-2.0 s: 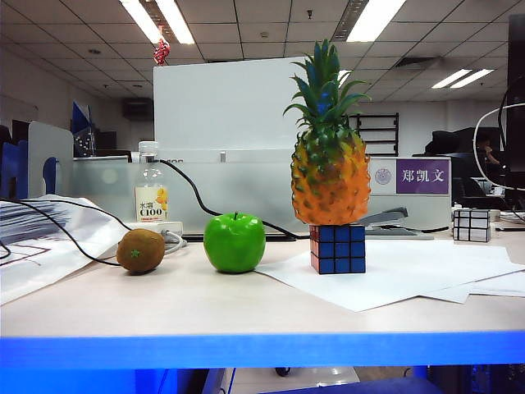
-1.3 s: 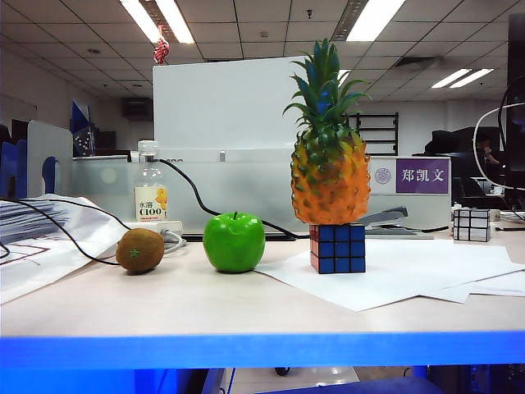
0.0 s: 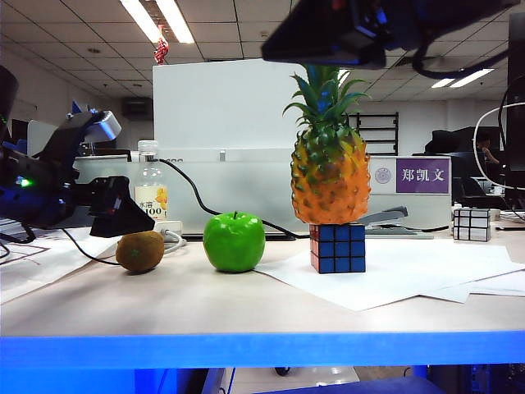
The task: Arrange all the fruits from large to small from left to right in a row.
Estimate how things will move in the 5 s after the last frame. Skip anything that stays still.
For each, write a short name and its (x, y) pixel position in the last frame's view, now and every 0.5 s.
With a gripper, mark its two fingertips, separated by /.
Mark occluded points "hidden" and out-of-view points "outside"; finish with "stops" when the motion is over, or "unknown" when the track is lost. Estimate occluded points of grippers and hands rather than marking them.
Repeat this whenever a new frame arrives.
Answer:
brown kiwi: (140, 250) (140, 250) (142, 249) (158, 216) (258, 153) (361, 152) (454, 196) (483, 242) (484, 264) (483, 274) (482, 277)
robot's left gripper: (116, 220)/(158, 226) (130, 220)/(174, 224) (133, 260)/(165, 263) (156, 245)/(178, 243) (207, 166)/(226, 158) (370, 142)/(402, 130) (448, 211)/(484, 208) (480, 277)/(515, 280) (479, 277)/(513, 284) (455, 277)/(513, 292) (455, 251)/(521, 260)
robot's right gripper: (262, 51)/(265, 52) (268, 44)/(271, 45) (277, 38)/(280, 38) (289, 10)/(292, 11) outside outside outside outside outside stops

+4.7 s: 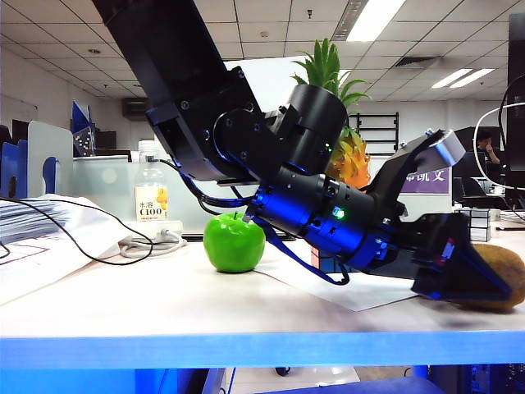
robot's left gripper: (452, 277)/(514, 294) (458, 230)/(523, 232) (419, 8)/outside (314, 70)/(353, 95) (234, 73)/(266, 90) outside outside outside (153, 157)/(193, 150) (199, 213)/(233, 209) (211, 224)/(244, 221)
robot's right gripper: outside outside outside outside (321, 79)/(354, 79) (214, 78)/(279, 86) (170, 178)/(233, 170) (186, 26)/(252, 42) outside outside outside

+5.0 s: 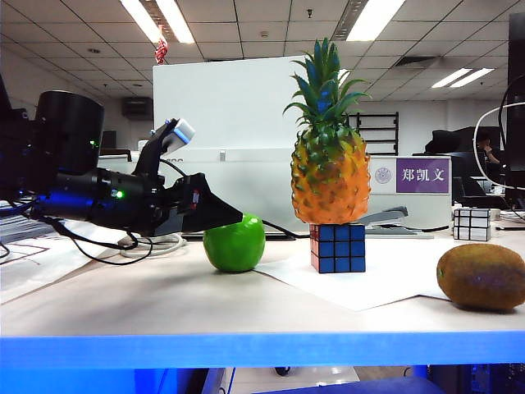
green apple: (235, 242) (235, 242) (244, 242) (249, 243) (245, 235) (238, 212) (239, 210) (260, 209) (310, 198) (329, 232) (334, 258)
robot's left gripper: (211, 224)/(244, 220) (220, 227)/(251, 223) (232, 236)/(263, 235) (237, 237)/(263, 237) (235, 237)/(262, 236) (221, 191)/(246, 188) (230, 204)/(248, 191) (240, 214)/(248, 190) (308, 189)/(320, 163) (320, 243)/(344, 229) (319, 252)/(347, 242)

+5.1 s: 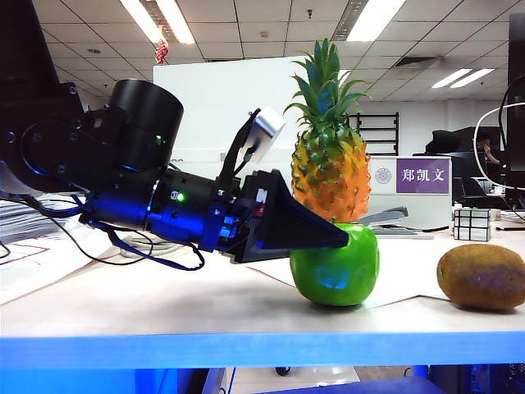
pineapple: (329, 144) (329, 144) (329, 144) (329, 144) (329, 144) (329, 144) (329, 144) (329, 144) (328, 144) (325, 144) (243, 114)
robot's left gripper: (320, 253)/(347, 244) (323, 254)/(349, 245) (315, 251)/(351, 241) (324, 209)/(357, 194) outside outside outside outside outside outside outside
robot's right gripper: outside outside outside outside outside (302, 40)/(353, 43) (287, 68)/(336, 69) (292, 89)/(340, 86) (310, 96)/(325, 96) (308, 93)/(319, 93) (237, 41)/(247, 48)

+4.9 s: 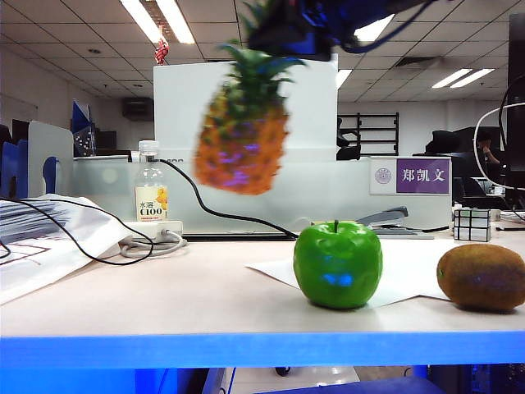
pineapple: (248, 110) (203, 150) (170, 189) (157, 195) (148, 200) (153, 200) stops
robot's right gripper: (247, 42)/(256, 49) (185, 67)/(195, 75) (149, 96)/(159, 102) (134, 103)/(145, 107) (124, 117)/(135, 119) (129, 119)/(140, 121) (108, 113)/(162, 120) outside outside outside outside

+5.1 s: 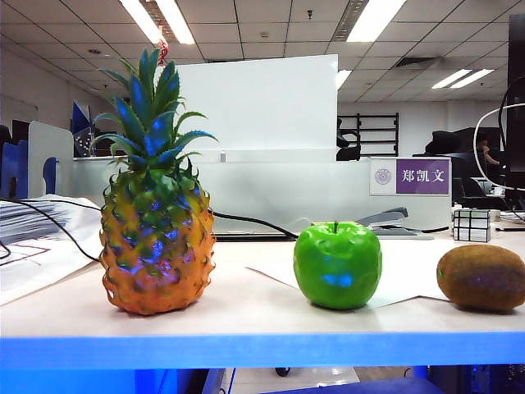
robot's right gripper: outside outside (517, 13)/(520, 13) (515, 31)/(518, 32) (515, 32)/(518, 32) (515, 32)/(518, 32) (515, 32)/(518, 32) (515, 32)/(518, 32) outside outside outside

